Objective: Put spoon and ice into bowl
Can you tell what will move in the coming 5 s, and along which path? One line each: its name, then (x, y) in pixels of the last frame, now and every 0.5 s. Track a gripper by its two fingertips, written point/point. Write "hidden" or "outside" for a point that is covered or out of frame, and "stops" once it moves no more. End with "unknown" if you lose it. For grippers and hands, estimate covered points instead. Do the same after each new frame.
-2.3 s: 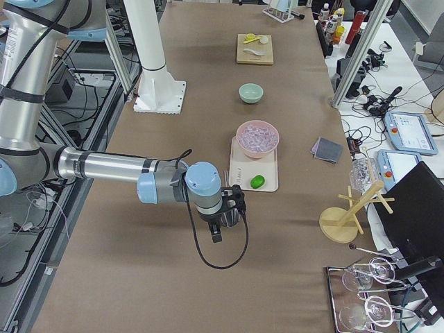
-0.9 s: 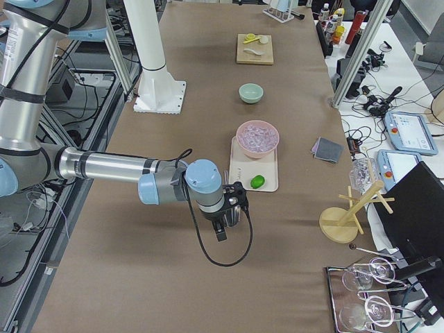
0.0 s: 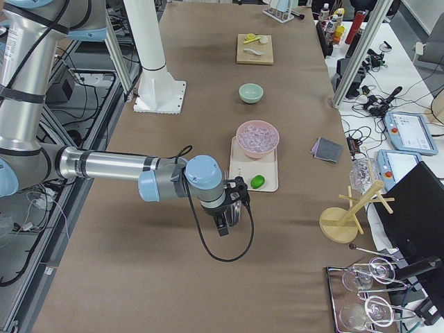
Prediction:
white spoon: (254, 52) (254, 52) (254, 52) (254, 52) (254, 54) (254, 61) (254, 68) (253, 75) (248, 84) (244, 92) (245, 92)
left gripper: (224, 236)/(223, 233) (233, 220)/(232, 218) (242, 205)/(241, 202) (247, 193)/(247, 191) (251, 184)/(251, 181) (254, 172)/(254, 170) (257, 161)/(257, 158) (260, 152)/(260, 150) (260, 149)/(260, 147) (260, 146)/(260, 144) (251, 143)/(252, 142)
right gripper: outside outside (253, 40)/(257, 38) (251, 46)/(254, 44) (249, 54)/(252, 52) (249, 61)/(251, 59) (250, 68)/(251, 66) (249, 75)/(250, 73) (246, 83)/(248, 81) (244, 89)/(246, 88) (245, 89)/(247, 88)

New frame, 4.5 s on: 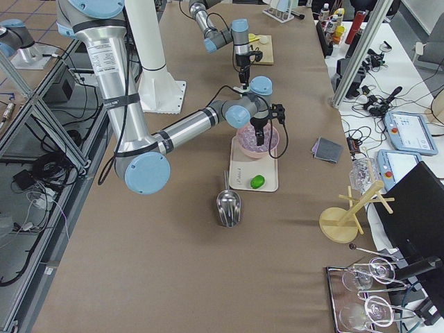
clear ice cube: (246, 139) (246, 139) (246, 139) (246, 139) (246, 138) (246, 117) (246, 95) (246, 89) (246, 92) (248, 94) (250, 96)
left gripper: (260, 146)/(260, 144) (251, 143)/(252, 142) (247, 141)/(249, 141) (245, 139)/(247, 139) (245, 137)/(247, 137) (245, 116)/(247, 117) (245, 94)/(247, 95) (244, 88)/(246, 89) (247, 107)/(249, 107) (254, 142)/(255, 141) (261, 177)/(262, 174)
right gripper: (244, 89)/(246, 88) (245, 89)/(247, 88) (245, 89)/(247, 88) (245, 90)/(247, 88) (245, 91)/(248, 89) (249, 70)/(253, 68) (254, 47)/(258, 46) (253, 38)/(258, 35) (250, 31)/(254, 28) (246, 20)/(249, 17) (243, 9)/(245, 7)

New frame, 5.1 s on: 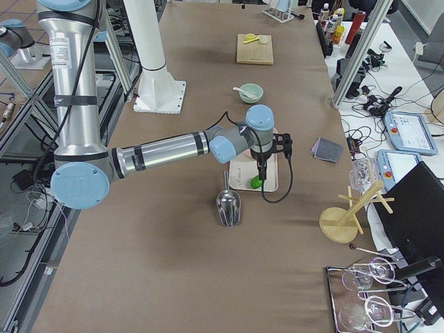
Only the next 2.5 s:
left gripper: (262, 180)/(262, 178) (259, 211)/(259, 208) (256, 241)/(256, 238) (255, 250)/(255, 247) stops

